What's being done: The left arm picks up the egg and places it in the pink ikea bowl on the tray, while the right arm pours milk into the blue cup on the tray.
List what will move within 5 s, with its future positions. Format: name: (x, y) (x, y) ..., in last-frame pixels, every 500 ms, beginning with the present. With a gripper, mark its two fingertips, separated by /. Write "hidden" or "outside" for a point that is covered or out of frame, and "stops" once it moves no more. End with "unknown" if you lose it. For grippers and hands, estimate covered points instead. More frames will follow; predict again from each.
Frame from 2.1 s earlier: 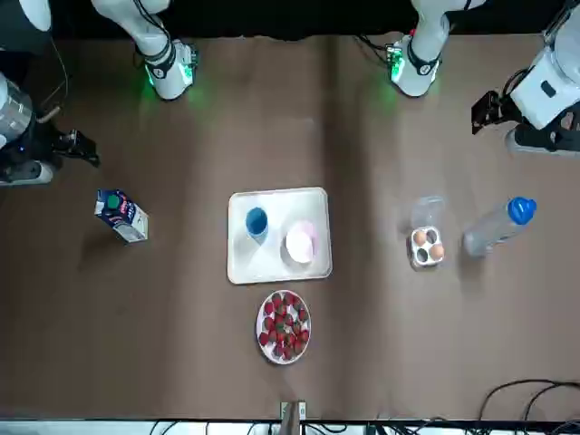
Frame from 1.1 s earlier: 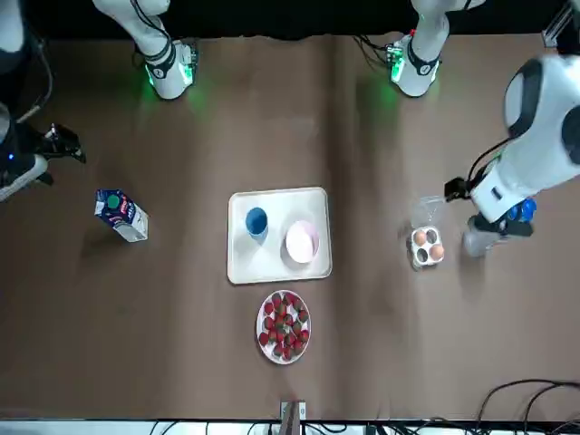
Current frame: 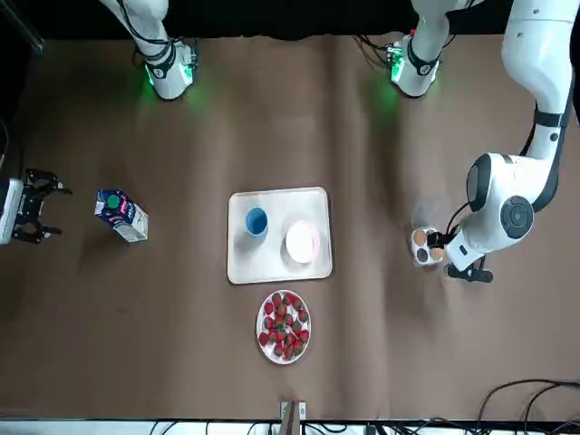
brown egg: (437, 252) (437, 252) (437, 252) (437, 252) (436, 253) (436, 255) (440, 255) (435, 243) (385, 227) (342, 220) (317, 232)
blue and white milk carton: (122, 216) (122, 216) (122, 216) (122, 216) (122, 216) (122, 216) (122, 216) (122, 215) (123, 217) (125, 223) (137, 221)
left gripper: (72, 192)/(61, 232) (78, 205)/(73, 244) (92, 205)/(91, 243) (105, 204)/(107, 241) (111, 204)/(114, 239) (117, 205)/(121, 238) (119, 208)/(124, 236) (120, 210)/(125, 234) (119, 210)/(125, 234) (123, 213)/(128, 237) (137, 208)/(140, 234)
right gripper: (429, 245)/(443, 249) (424, 249)/(442, 257) (424, 250)/(443, 257) (425, 250)/(443, 257) (428, 249)/(442, 258) (429, 251)/(443, 259) (433, 251)/(447, 258) (428, 240)/(442, 247) (378, 224)/(392, 230) (335, 217)/(350, 223) (309, 229)/(324, 235)

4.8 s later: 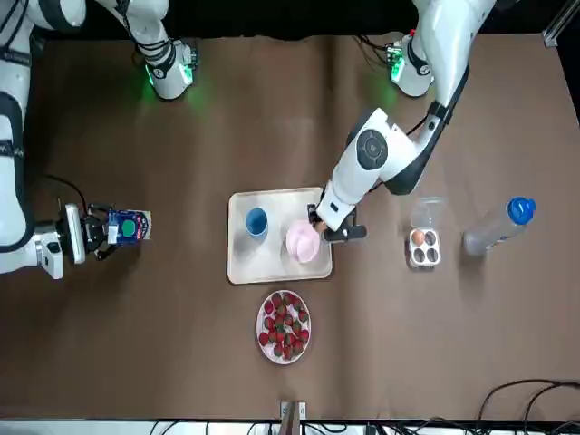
brown egg: (321, 227) (311, 240) (304, 246) (298, 249) stops
blue and white milk carton: (128, 226) (151, 215) (176, 209) (200, 205) (213, 200) (210, 201) (180, 210) (137, 222) (114, 226) (118, 227) (119, 229)
left gripper: (128, 214)/(131, 238) (150, 200)/(153, 228) (175, 193)/(177, 222) (198, 189)/(195, 217) (211, 186)/(203, 211) (208, 186)/(200, 212) (179, 195)/(176, 222) (135, 209)/(136, 236) (112, 217)/(112, 243) (116, 219)/(115, 243) (117, 221)/(117, 245)
right gripper: (314, 223)/(328, 229) (303, 237)/(318, 243) (297, 243)/(311, 249) (295, 246)/(312, 253) (328, 244)/(343, 248) (377, 219)/(387, 220) (415, 182)/(422, 180) (446, 160)/(451, 155) (455, 161)/(459, 156) (464, 155)/(470, 149) (461, 149)/(466, 144)

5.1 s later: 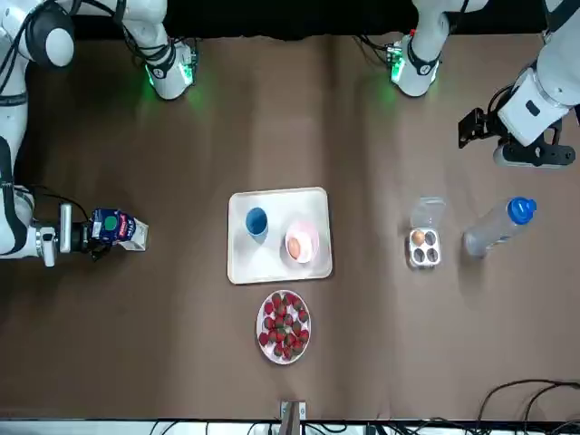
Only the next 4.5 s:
left gripper: (118, 221)/(117, 246) (118, 219)/(118, 248) (115, 214)/(121, 252) (110, 214)/(118, 254) (103, 215)/(111, 255) (97, 213)/(103, 252) (86, 211)/(90, 251) (69, 208)/(71, 248) (68, 198)/(61, 239) (88, 203)/(63, 230)

